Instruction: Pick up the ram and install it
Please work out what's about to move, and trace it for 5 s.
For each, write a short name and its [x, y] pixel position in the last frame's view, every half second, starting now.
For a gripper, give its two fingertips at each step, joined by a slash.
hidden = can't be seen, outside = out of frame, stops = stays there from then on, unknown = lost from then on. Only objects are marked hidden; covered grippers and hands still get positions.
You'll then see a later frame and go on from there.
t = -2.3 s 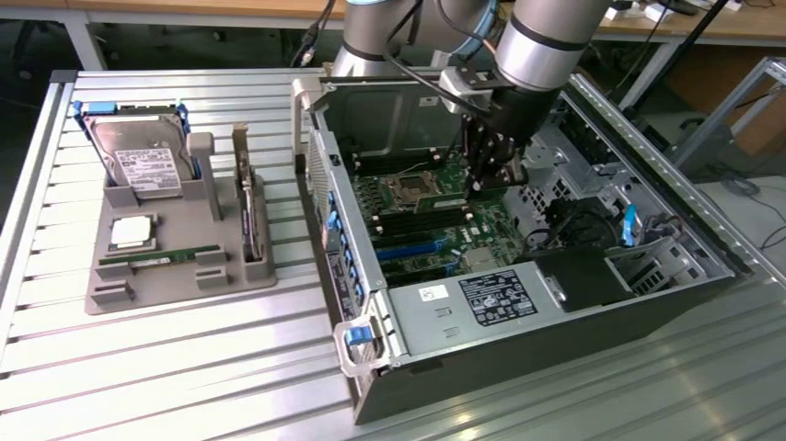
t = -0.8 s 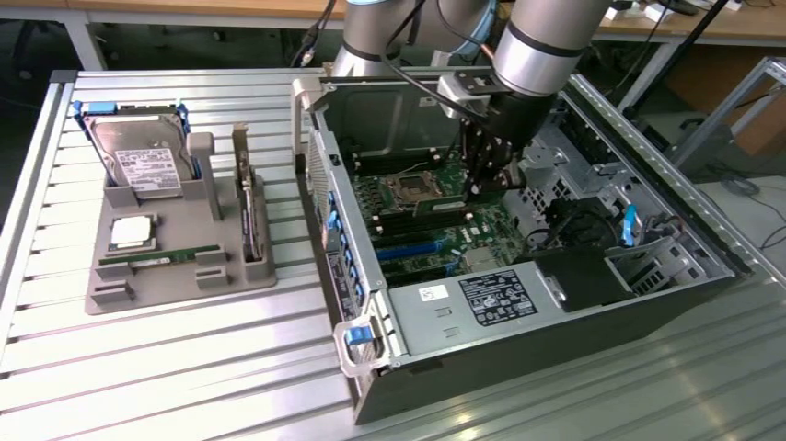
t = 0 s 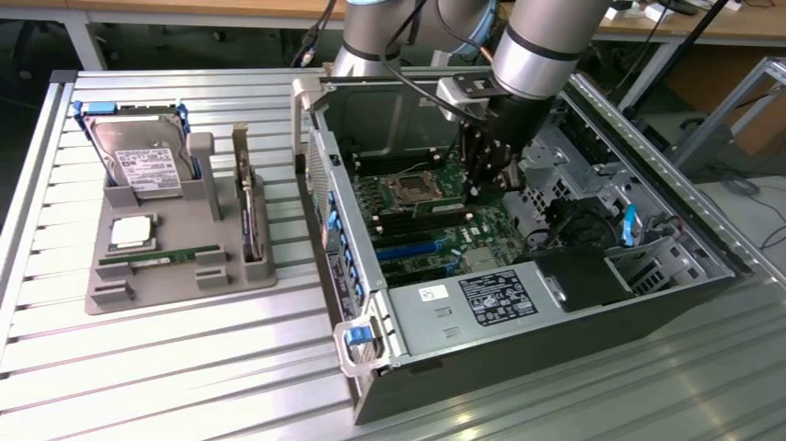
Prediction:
green RAM stick: [458, 203] [457, 205] [453, 204] [447, 201] [443, 203] [439, 205] [435, 208] [431, 210] [428, 212] stops
black robot gripper: [468, 202]/[467, 196] [467, 204]/[466, 198] [463, 203]/[461, 197] [456, 200]/[454, 194] [452, 202]/[450, 196] [448, 204]/[447, 198] [444, 206]/[443, 200] [440, 209]/[439, 202] [437, 211]/[436, 205] stops

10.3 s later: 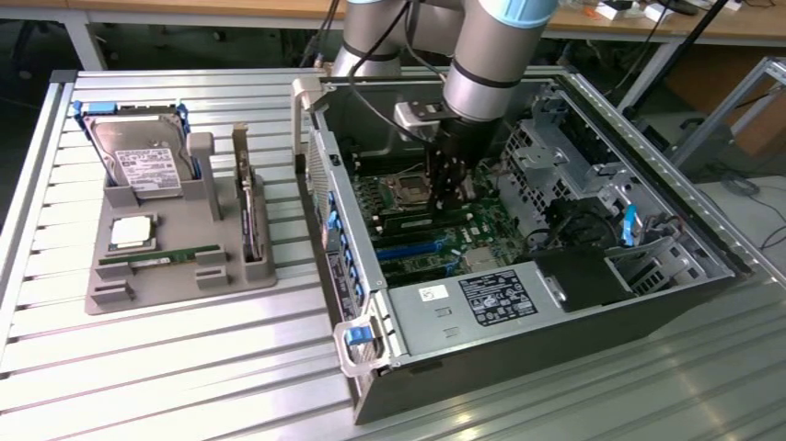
black robot gripper: [435, 218]/[431, 206] [448, 208]/[445, 196] [464, 200]/[461, 188] [484, 194]/[481, 182] [500, 183]/[496, 171] [512, 167]/[507, 157] [501, 171]/[496, 162] [489, 176]/[486, 168] [477, 181]/[475, 173] [471, 186]/[469, 179] [469, 193]/[467, 186]

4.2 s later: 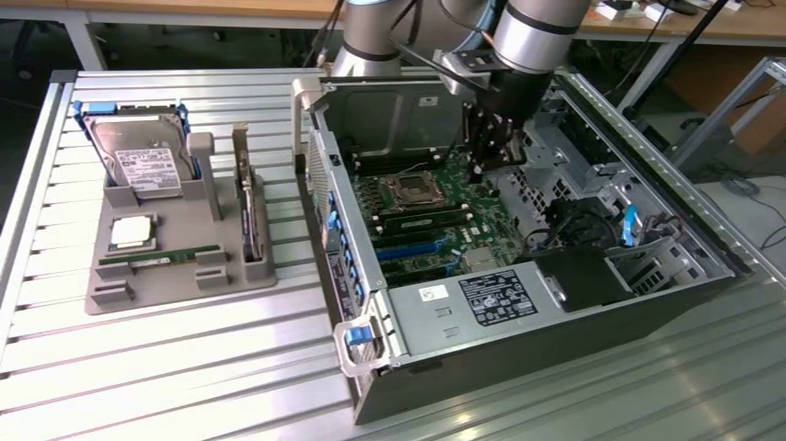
black robot gripper: [473, 183]/[470, 175] [470, 189]/[468, 182] [468, 195]/[466, 189] [466, 202]/[464, 196] [463, 207]/[462, 202] [462, 210]/[461, 205] [462, 212]/[461, 207] [459, 205]/[457, 200] [446, 203]/[445, 198] [419, 209]/[419, 205] [400, 214]/[400, 209]

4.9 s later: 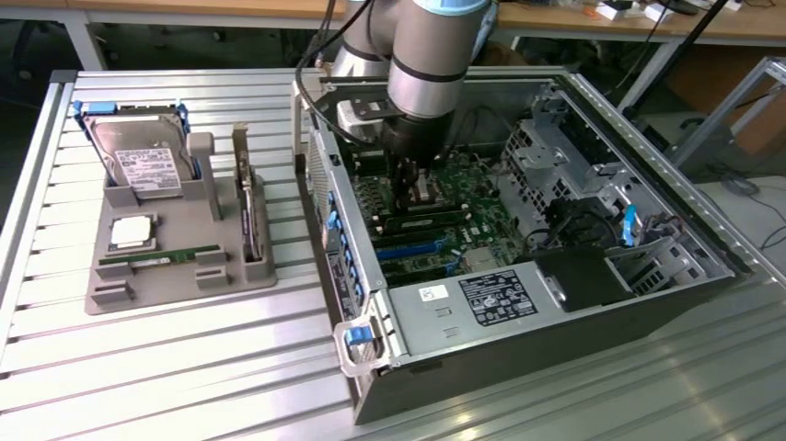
black robot gripper: [398, 214]/[398, 209] [410, 213]/[410, 208] [423, 211]/[422, 206] [436, 209]/[435, 204] [448, 207]/[447, 202] [469, 201]/[467, 196] [489, 195]/[487, 190] [500, 190]/[497, 185] [504, 185]/[501, 180] stops

